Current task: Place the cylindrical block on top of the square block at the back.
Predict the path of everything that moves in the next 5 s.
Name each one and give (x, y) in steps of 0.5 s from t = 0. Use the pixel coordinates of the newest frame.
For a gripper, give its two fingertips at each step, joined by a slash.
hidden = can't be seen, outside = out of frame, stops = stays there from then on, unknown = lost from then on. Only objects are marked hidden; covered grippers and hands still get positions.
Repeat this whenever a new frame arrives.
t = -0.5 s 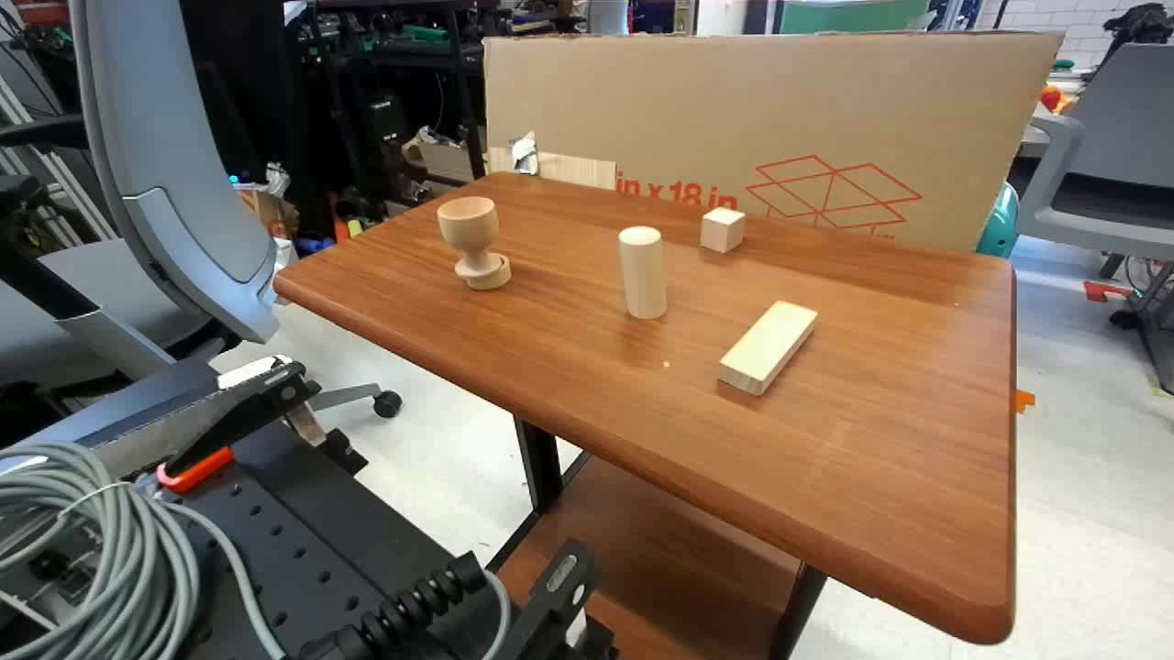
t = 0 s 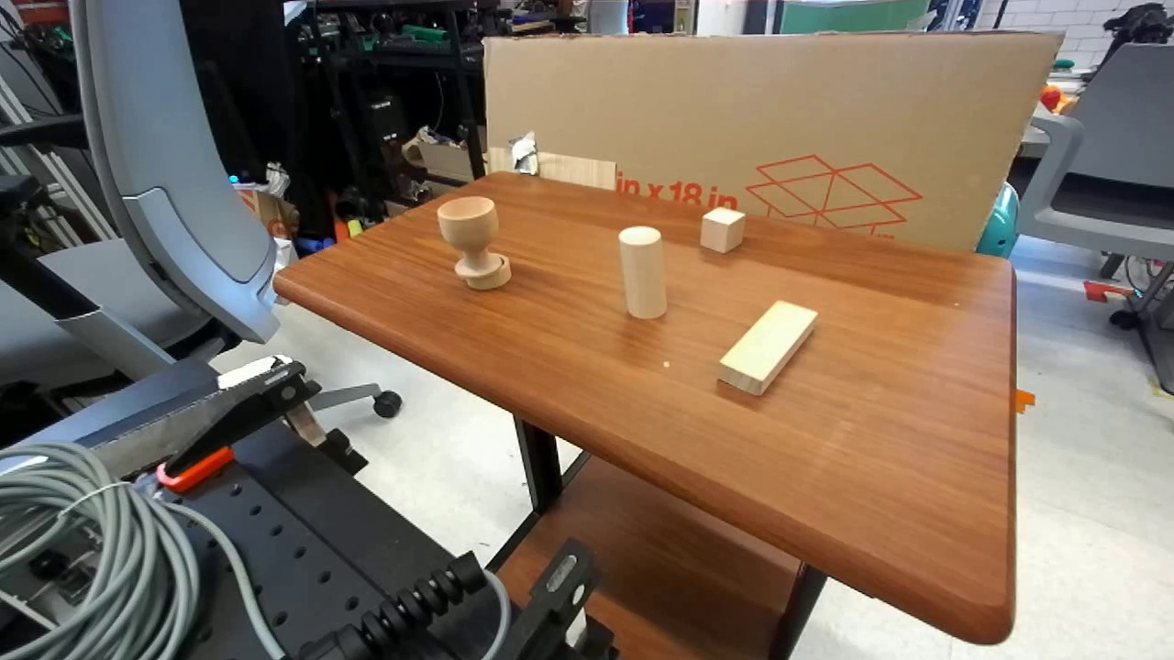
wooden cylindrical block: (642, 273) (642, 273) (642, 273) (642, 273) (642, 273) (642, 273) (642, 273) (642, 273) (658, 236) (687, 165) (708, 124)
gripper: outside outside outside outside (728, 111)/(596, 107) (710, 209)/(599, 196) (688, 250)/(584, 235) (674, 266)/(596, 256) (659, 267)/(619, 263) (692, 188)/(649, 187) (745, 87)/(699, 93)

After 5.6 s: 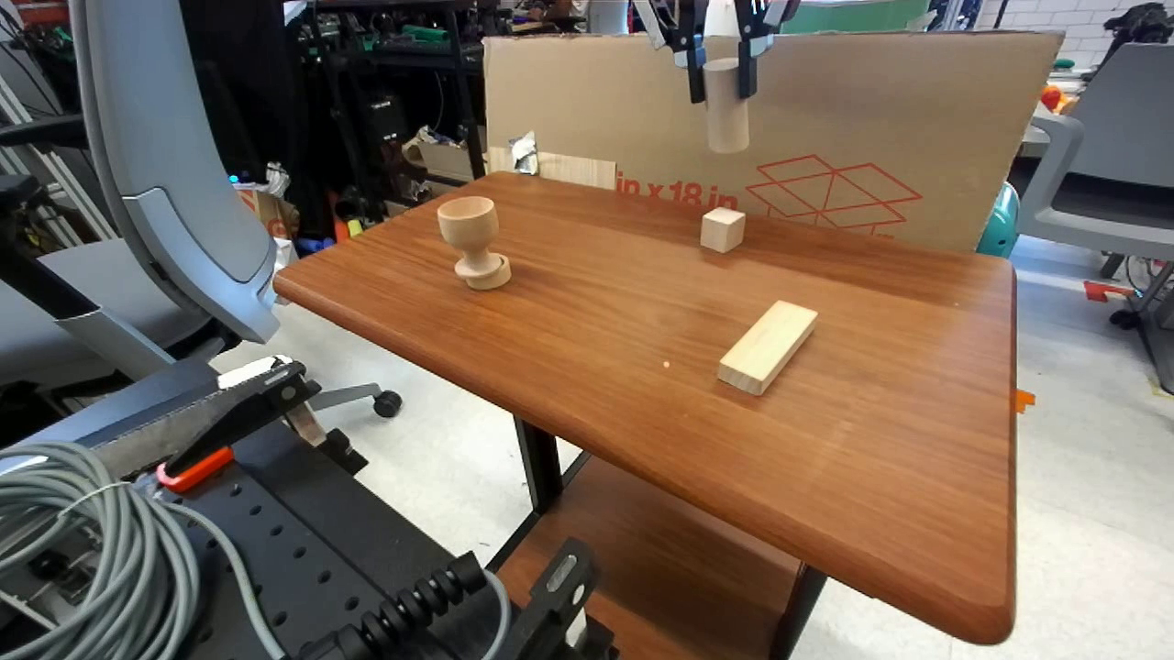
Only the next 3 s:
wooden cylindrical block: (725, 106) (723, 129) (730, 147) (726, 160) (722, 174) stops
gripper: (746, 98)/(705, 103) (743, 123)/(704, 126) (747, 139)/(710, 142) (741, 165)/(705, 166) (740, 169)/(703, 170) (760, 147)/(676, 149) (752, 65)/(650, 64)

